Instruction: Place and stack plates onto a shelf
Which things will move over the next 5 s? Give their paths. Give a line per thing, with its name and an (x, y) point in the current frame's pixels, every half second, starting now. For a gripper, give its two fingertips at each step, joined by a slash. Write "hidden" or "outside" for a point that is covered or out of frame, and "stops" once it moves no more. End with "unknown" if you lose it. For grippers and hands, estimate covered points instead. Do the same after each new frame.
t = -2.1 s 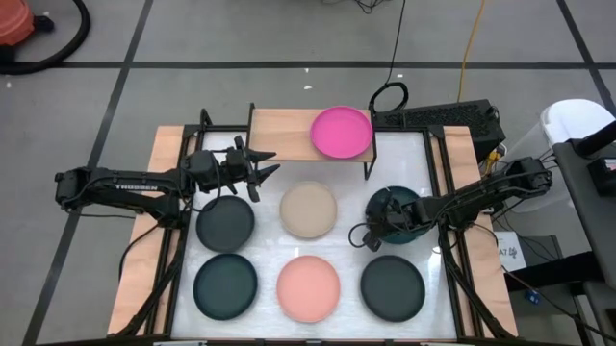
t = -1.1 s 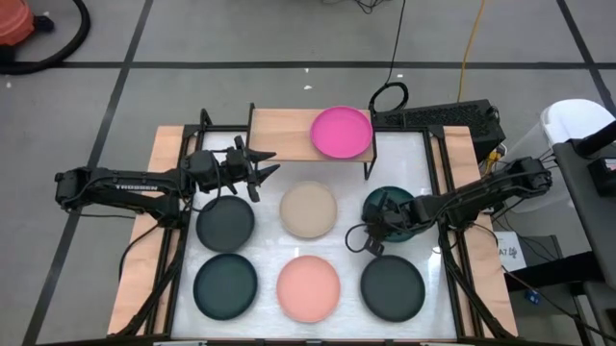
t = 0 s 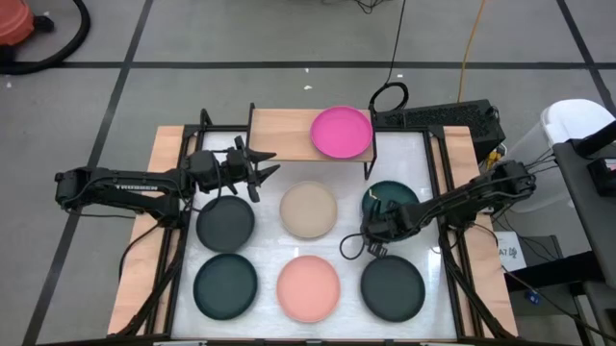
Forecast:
teal plate: (391, 209) (387, 164) (384, 120) (341, 119) (339, 128) stops
robot's left gripper: (277, 154)/(280, 166) (277, 155)/(280, 166) (277, 154)/(280, 165) (277, 155)/(280, 166) (277, 155)/(280, 166) (278, 160)/(281, 171) (281, 179)/(282, 191) (299, 198)/(298, 210) (300, 227)/(296, 238) (298, 226)/(294, 235) (300, 227)/(300, 228)
robot's right gripper: (377, 231)/(377, 229) (392, 205)/(392, 205) (371, 145)/(371, 145) (338, 146)/(338, 146) (341, 149)/(343, 141) (346, 163)/(349, 154) (341, 189)/(344, 178) (358, 188)/(361, 178) (362, 188)/(365, 178) stops

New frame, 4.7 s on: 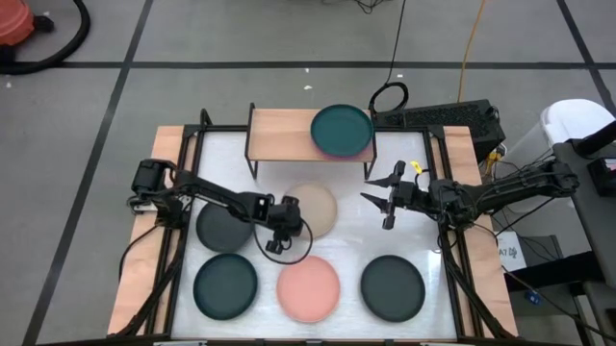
beige plate: (308, 211) (315, 189) (326, 148) (336, 126) (341, 128) stops
robot's left gripper: (297, 227)/(295, 234) (305, 223)/(305, 224) (311, 174)/(311, 175) (328, 143)/(328, 143) (332, 145)/(331, 152) (323, 134)/(323, 150) (325, 161)/(326, 174) (309, 175)/(310, 184) (293, 174)/(294, 182) stops
robot's right gripper: (361, 192)/(364, 182) (361, 192)/(364, 182) (362, 190)/(365, 180) (362, 190)/(365, 180) (362, 191)/(364, 180) (361, 191)/(364, 181) (361, 193)/(363, 183) (363, 189)/(367, 180) (364, 195)/(366, 185) (375, 250)/(372, 242) (383, 256)/(380, 248)

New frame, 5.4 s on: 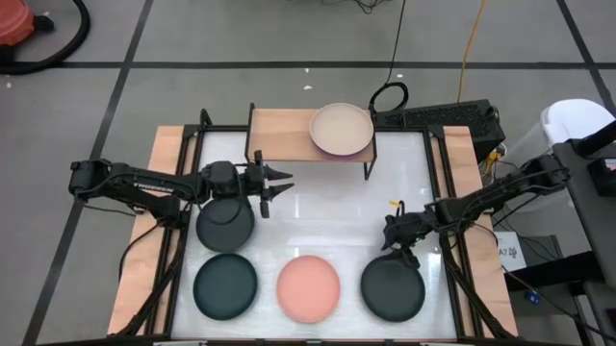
dark gray plate: (393, 288) (395, 284) (376, 277) (339, 223) (307, 163) (283, 129) stops
robot's left gripper: (293, 176)/(294, 184) (293, 176)/(294, 184) (269, 168)/(271, 176) (252, 162)/(255, 170) stops
robot's right gripper: (383, 259)/(380, 252) (383, 255)/(383, 255) (369, 246)/(369, 246) (344, 188)/(344, 188) (322, 128)/(322, 128) (298, 90)/(298, 90) (297, 98)/(297, 98) (299, 97)/(299, 97) (300, 102)/(302, 100) (298, 96)/(301, 92) (307, 101)/(309, 96)

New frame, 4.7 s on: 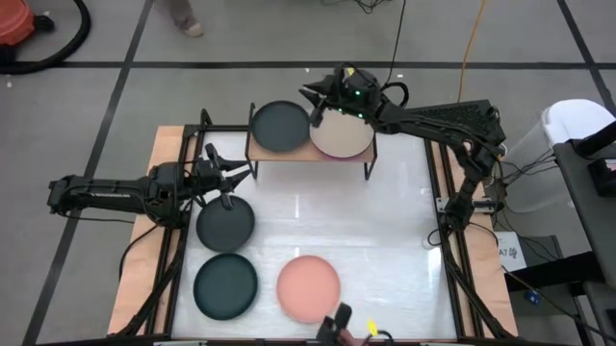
robot's left gripper: (250, 162)/(252, 170) (250, 162)/(252, 170) (248, 159)/(251, 167) (247, 157)/(250, 165) (246, 153)/(249, 160) (243, 143)/(246, 151) (255, 182)/(257, 189) (249, 197)/(249, 203) (246, 195)/(246, 202) (246, 192)/(246, 203) (245, 194)/(245, 207)
robot's right gripper: (300, 89)/(303, 85) (318, 112)/(320, 107) (352, 130)/(354, 125) (361, 143)/(362, 137) (357, 156)/(358, 151) (354, 171)/(355, 165) stops

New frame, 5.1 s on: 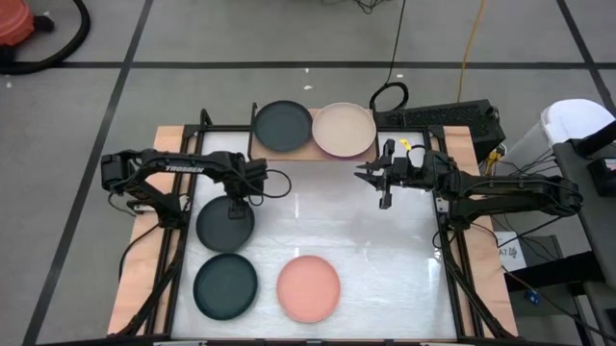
dark gray plate: (283, 126) (283, 126) (283, 126) (283, 126) (284, 123) (286, 111) (285, 117) (285, 118) (284, 119) hidden hidden
dark gray plate: (225, 224) (226, 224) (233, 218) (245, 198) (271, 134) (279, 119) (280, 110) (285, 105) (284, 118) stops
robot's left gripper: (243, 194)/(243, 208) (233, 197)/(234, 209) (232, 201)/(232, 202) (239, 180)/(239, 180) (250, 103)/(250, 104) (258, 100)/(259, 100) (260, 81)/(260, 82) (263, 87)/(265, 89) (257, 78)/(262, 85) (248, 88)/(251, 98) (258, 114)/(260, 125)
robot's right gripper: (355, 171)/(355, 166) (355, 171)/(355, 166) (355, 171)/(355, 166) (355, 171)/(355, 166) (355, 171)/(355, 166) (355, 171)/(355, 165) (355, 171)/(355, 166) (355, 171)/(355, 166) (355, 171)/(355, 165) (352, 176)/(352, 170) (336, 187)/(336, 182)

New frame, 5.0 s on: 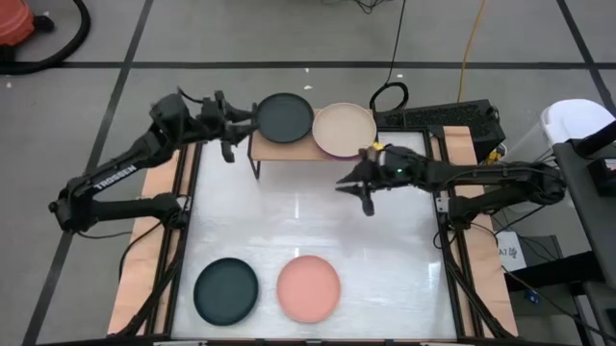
salmon pink plate: (308, 288) (308, 288) (308, 288) (314, 285) (316, 239) (298, 133) (286, 102) (284, 114) (284, 119) stops
robot's left gripper: (258, 114)/(260, 125) (265, 129)/(266, 138) (265, 131)/(267, 140) (268, 139)/(269, 148) (266, 137)/(268, 146) (235, 108)/(238, 120) (244, 112)/(247, 123) (246, 114)/(249, 125) (260, 152)/(261, 161) (254, 201)/(254, 209) (242, 241)/(239, 249)
robot's right gripper: (336, 187)/(336, 182) (324, 230)/(323, 226) (312, 258)/(308, 250) (310, 258)/(308, 250) (303, 230)/(303, 230) (325, 82)/(325, 82) (301, 80)/(301, 80) (300, 88)/(302, 86) (307, 95)/(310, 87) (333, 131)/(335, 121) (351, 141)/(353, 130)

